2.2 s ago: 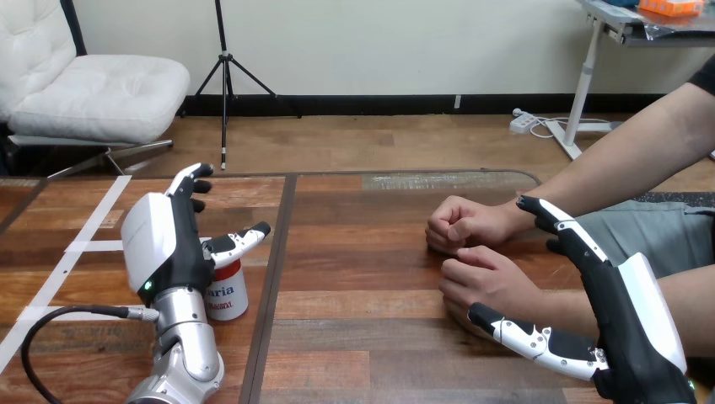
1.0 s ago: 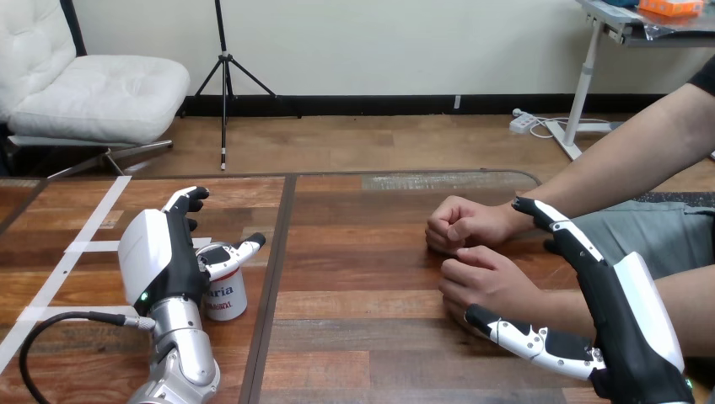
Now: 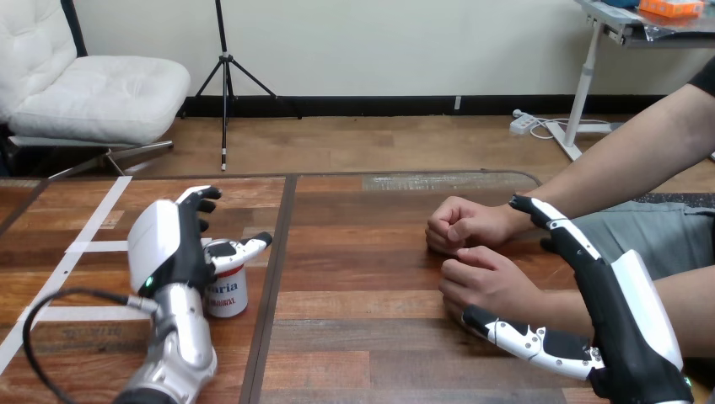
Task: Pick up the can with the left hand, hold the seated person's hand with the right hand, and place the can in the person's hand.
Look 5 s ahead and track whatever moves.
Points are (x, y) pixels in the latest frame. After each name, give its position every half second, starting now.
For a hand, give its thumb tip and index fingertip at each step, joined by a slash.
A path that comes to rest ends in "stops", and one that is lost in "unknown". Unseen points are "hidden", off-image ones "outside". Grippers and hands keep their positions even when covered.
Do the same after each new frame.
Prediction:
red and white Bavaria can: (223, 278) (211, 289) (201, 298) (199, 300) (197, 301) (197, 301) (197, 301) (197, 301) (198, 301) (196, 302) (187, 306)
left robot hand: (268, 238)/(217, 192) (273, 259)/(229, 209) (277, 274)/(237, 221) (276, 265)/(234, 217) (276, 256)/(231, 213) (276, 256)/(231, 213) (276, 256)/(230, 212) (279, 261)/(237, 215) (276, 282)/(247, 225) (254, 312)/(249, 238) (224, 319)/(236, 238)
right robot hand: (466, 316)/(513, 201) (465, 317)/(510, 205) (463, 318)/(507, 208) (460, 319)/(503, 209) (457, 320)/(499, 210) stops

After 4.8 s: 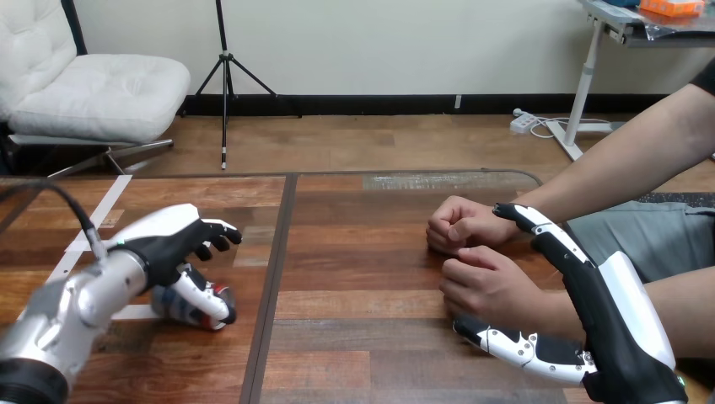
red and white Bavaria can: (193, 304) (179, 309) (164, 306) (156, 302) (155, 298) (155, 298) (154, 300) (153, 304) (147, 299) stops
left robot hand: (230, 318)/(238, 237) (214, 321)/(232, 241) (203, 333)/(225, 254) (194, 339)/(215, 259) (194, 338)/(214, 256) (198, 335)/(217, 256) (197, 335)/(210, 258) (194, 336)/(202, 259) (179, 330)/(181, 256) (171, 331)/(166, 256) (170, 332)/(162, 255)

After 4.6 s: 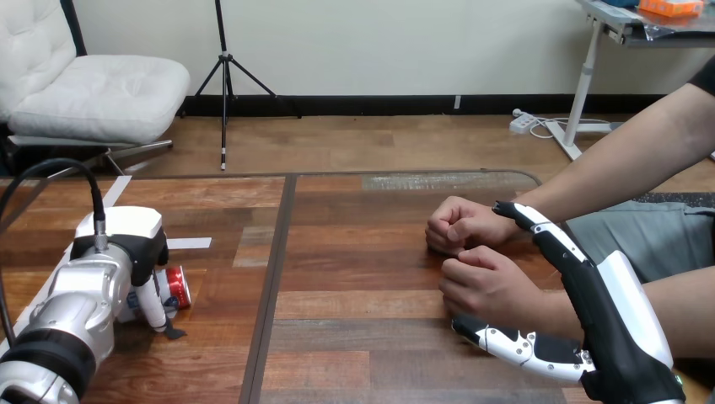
red and white Bavaria can: (147, 295) (150, 295) (153, 295) (166, 287) (170, 284) (173, 282) (180, 279) (204, 266) (218, 243) (230, 217) (244, 210)
left robot hand: (170, 331)/(163, 257) (170, 332)/(162, 255) (170, 333)/(161, 254) (177, 326)/(172, 255) (180, 324)/(174, 256) (180, 324)/(175, 255) (183, 321)/(180, 251) (212, 302)/(198, 237) (236, 273)/(206, 214) (258, 241)/(210, 188) (277, 232)/(220, 182)

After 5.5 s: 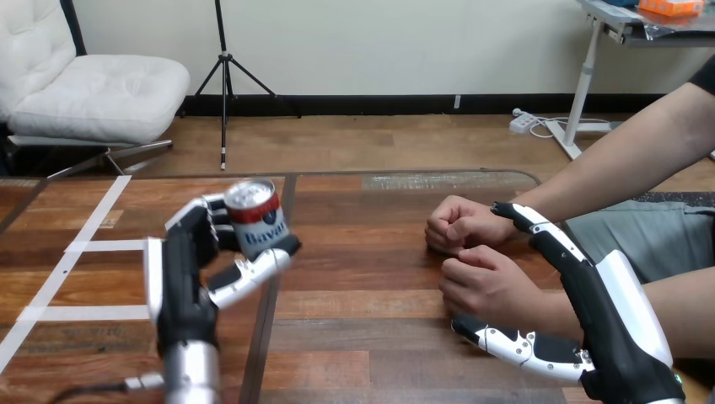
red and white Bavaria can: (259, 222) (274, 249) (278, 257) (279, 258) (277, 259) (266, 266) (260, 268) (265, 269) (273, 269) stops
left robot hand: (296, 242)/(231, 199) (312, 266)/(242, 227) (318, 277)/(248, 234) (320, 279)/(249, 234) (317, 280)/(247, 234) (307, 285)/(235, 241) (302, 287)/(229, 243) (307, 289)/(235, 244) (314, 290)/(244, 243) stops
right robot hand: (456, 323)/(495, 208) (455, 325)/(494, 211) (456, 325)/(494, 211) (454, 323)/(493, 210) (452, 319)/(491, 209) (454, 318)/(490, 207) (460, 322)/(492, 211) (469, 329)/(495, 219) (483, 338)/(500, 229) (511, 351)/(515, 240) (538, 367)/(537, 259)

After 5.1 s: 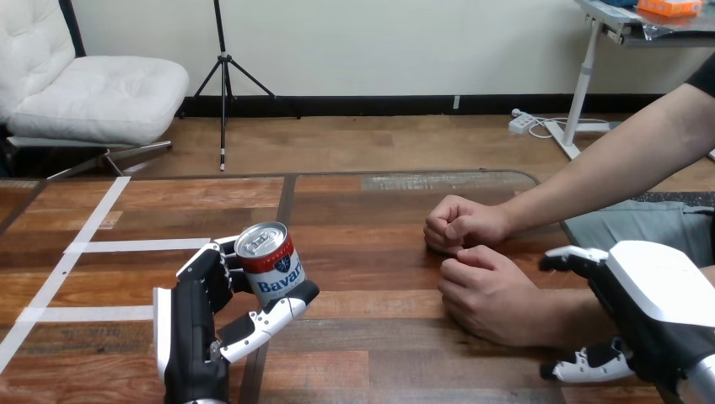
right robot hand: (544, 371)/(542, 262) (556, 373)/(550, 266) (568, 375)/(559, 269) (580, 375)/(567, 269) (587, 374)/(572, 270) (588, 375)/(573, 273) (584, 373)/(569, 273) (580, 368)/(564, 270) (578, 363)/(561, 266) (570, 362)/(550, 269) (564, 364)/(542, 272)

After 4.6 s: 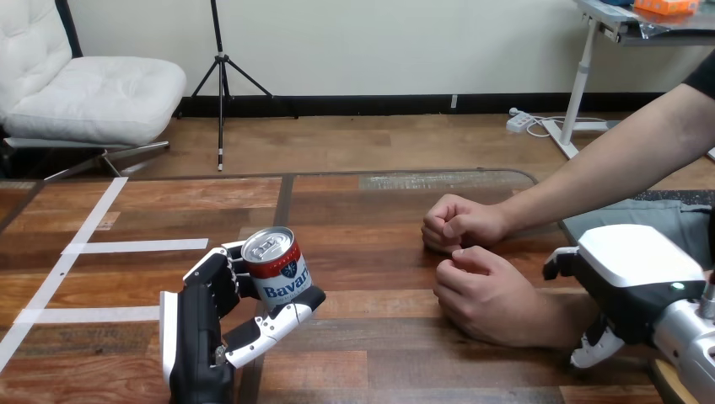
red and white Bavaria can: (279, 272) (278, 273) (276, 269) (273, 264) (270, 265) (268, 267) stops
left robot hand: (321, 294)/(249, 244) (320, 295)/(248, 246) (318, 291)/(245, 240) (316, 287)/(243, 235) (314, 287)/(239, 236) (311, 289)/(236, 239) stops
right robot hand: (569, 362)/(547, 270) (563, 365)/(541, 272) (562, 371)/(538, 277) (560, 376)/(535, 282) (560, 377)/(537, 283) (562, 381)/(540, 287) (568, 378)/(545, 286) (568, 375)/(548, 286) (567, 371)/(551, 288) (564, 367)/(554, 290) (562, 364)/(557, 292)

